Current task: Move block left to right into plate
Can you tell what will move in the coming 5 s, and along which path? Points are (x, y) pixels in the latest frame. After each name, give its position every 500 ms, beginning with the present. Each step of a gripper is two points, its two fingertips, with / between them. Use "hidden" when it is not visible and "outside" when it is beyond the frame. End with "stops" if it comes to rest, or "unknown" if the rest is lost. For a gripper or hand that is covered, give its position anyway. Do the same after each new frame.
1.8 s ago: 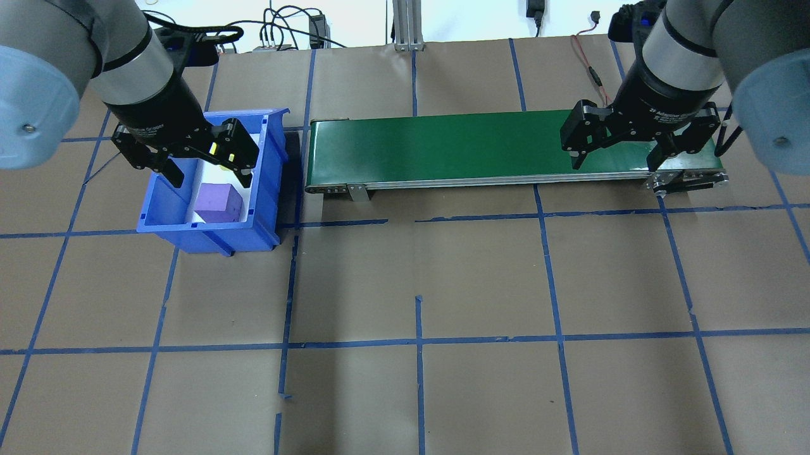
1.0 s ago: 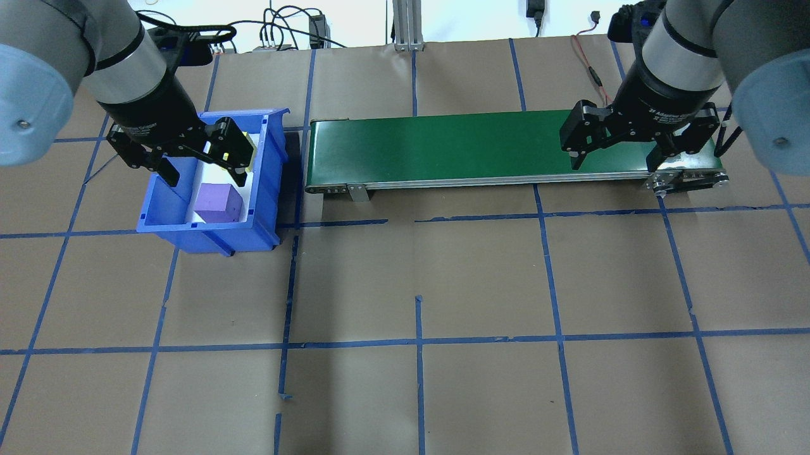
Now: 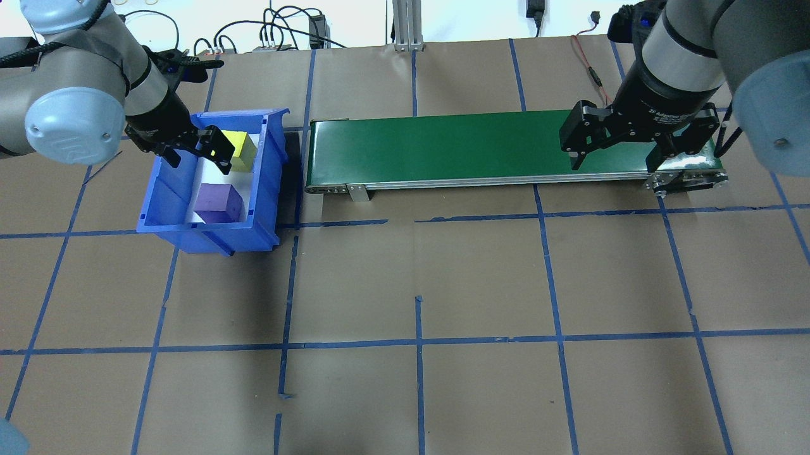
purple block: (218, 202) (218, 202) (217, 201) (210, 179) (206, 138) (269, 123) (340, 148) (359, 159) (377, 160) (394, 158) (410, 157)
robot's left gripper: (188, 158)/(233, 164) (196, 176)/(238, 182) (224, 209)/(231, 211) (212, 182)/(218, 183) (211, 108)/(218, 109) (281, 118)/(288, 118) (324, 152)/(369, 150) (325, 153)/(370, 153) (285, 117)/(333, 119) (213, 103)/(261, 104) (206, 110)/(251, 110)
robot's right gripper: (576, 163)/(646, 165) (576, 162)/(646, 165) (576, 163)/(646, 165) (576, 162)/(646, 165) (576, 163)/(646, 166) (577, 163)/(647, 166) (577, 163)/(647, 166) (577, 163)/(647, 166) (577, 163)/(647, 166) (577, 163)/(647, 166) (603, 150)/(671, 150)

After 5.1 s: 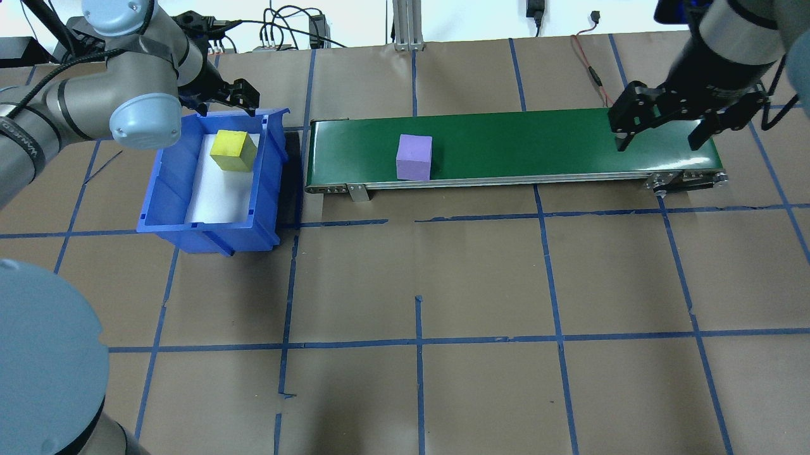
purple block: (414, 157) (429, 156) (447, 155) (462, 155) (473, 154) (498, 153) (514, 152) (532, 152) (550, 150) (569, 150) (586, 151)
yellow block: (233, 150) (233, 150) (233, 150) (233, 150) (237, 143) (271, 83) (340, 87) (363, 119) (368, 138) (384, 137) (401, 136)
robot's left gripper: (207, 111)/(252, 112) (203, 122)/(246, 121) (203, 138)/(245, 137) (224, 151)/(239, 150) (227, 142)/(239, 142) (246, 76)/(259, 76) (339, 91)/(352, 92) (341, 119)/(383, 125) (316, 118)/(360, 126) (259, 119)/(316, 125) (220, 134)/(287, 134)
robot's right gripper: (624, 145)/(691, 145) (731, 150)/(789, 143) (727, 132)/(773, 131) (674, 132)/(708, 138) (639, 140)/(667, 148) (624, 135)/(649, 146) (628, 124)/(653, 135) (609, 125)/(637, 138) (607, 125)/(635, 139) (582, 122)/(615, 133) (571, 138)/(610, 144)

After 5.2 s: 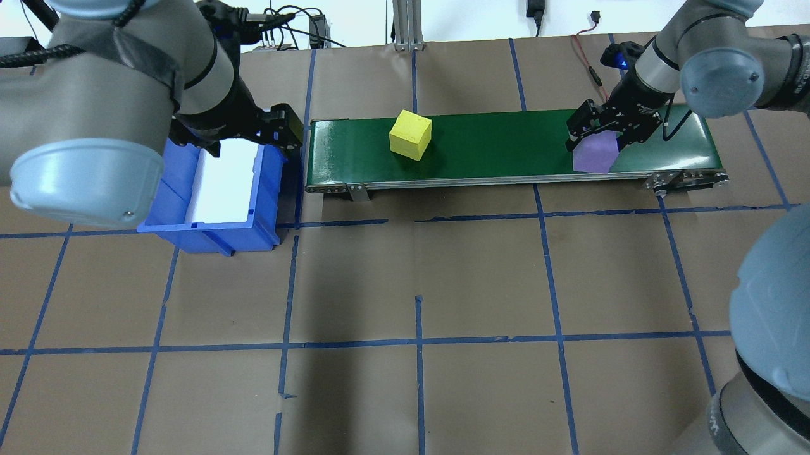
purple block: (595, 152) (599, 152) (646, 146) (740, 143) hidden hidden hidden hidden hidden hidden hidden
yellow block: (410, 135) (427, 135) (441, 134) (460, 132) (479, 131) (495, 131) (508, 130) (529, 129) (547, 129) (560, 129) (581, 128)
robot's left gripper: (220, 150)/(286, 151) (216, 163)/(281, 168) (198, 132)/(265, 144) (194, 142)/(260, 154) (187, 150)/(253, 159) (167, 148)/(233, 155) (143, 146)/(210, 150) (135, 150)/(201, 153) (129, 151)/(196, 153) (142, 161)/(203, 161) (155, 174)/(213, 168)
robot's right gripper: (572, 150)/(603, 154) (583, 157)/(599, 158) (636, 142)/(654, 142) (785, 165)/(804, 163) outside outside outside (793, 169)/outside (681, 137)/(718, 137) (630, 119)/(668, 130) (600, 115)/(638, 128)

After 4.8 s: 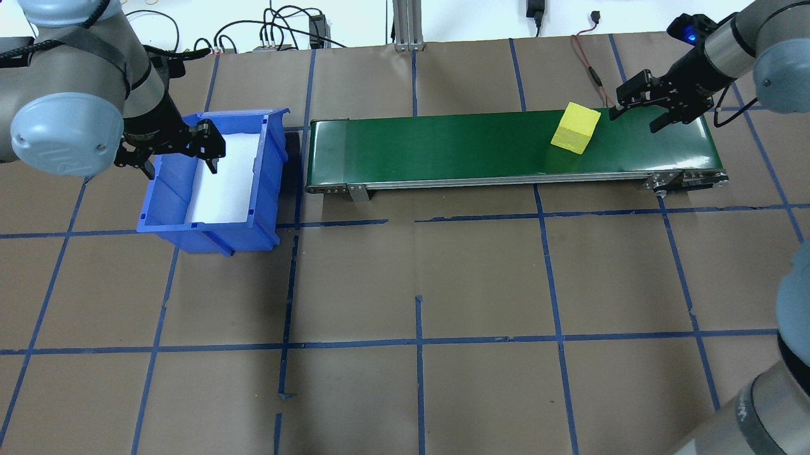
yellow block: (576, 128) (590, 127) (601, 127) (611, 131) (619, 130) (629, 127) (749, 132) (809, 164) hidden hidden hidden
robot's left gripper: (155, 173)/(212, 168) (153, 171)/(210, 168) (150, 165)/(208, 162) (159, 140)/(218, 134) (158, 139)/(222, 131) (169, 157)/(233, 149) (177, 171)/(241, 165) (206, 174)/(269, 172) stops
robot's right gripper: (612, 116)/(650, 128) (585, 113)/(623, 126) (581, 107)/(618, 121) (583, 123)/(619, 134) (602, 139)/(619, 142) (626, 127)/(645, 129) (730, 139)/(752, 138) outside outside outside outside

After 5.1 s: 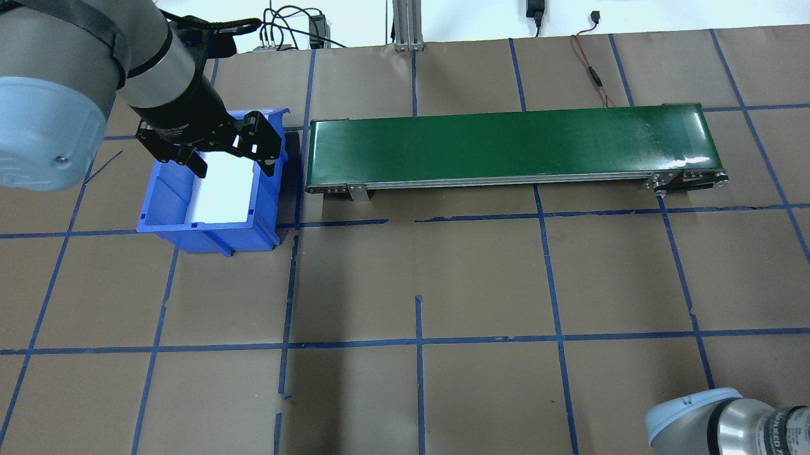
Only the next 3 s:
robot's right gripper: outside outside outside (738, 175)/(799, 170) (620, 149)/(692, 153) (551, 147)/(623, 155) (544, 142)/(616, 150)

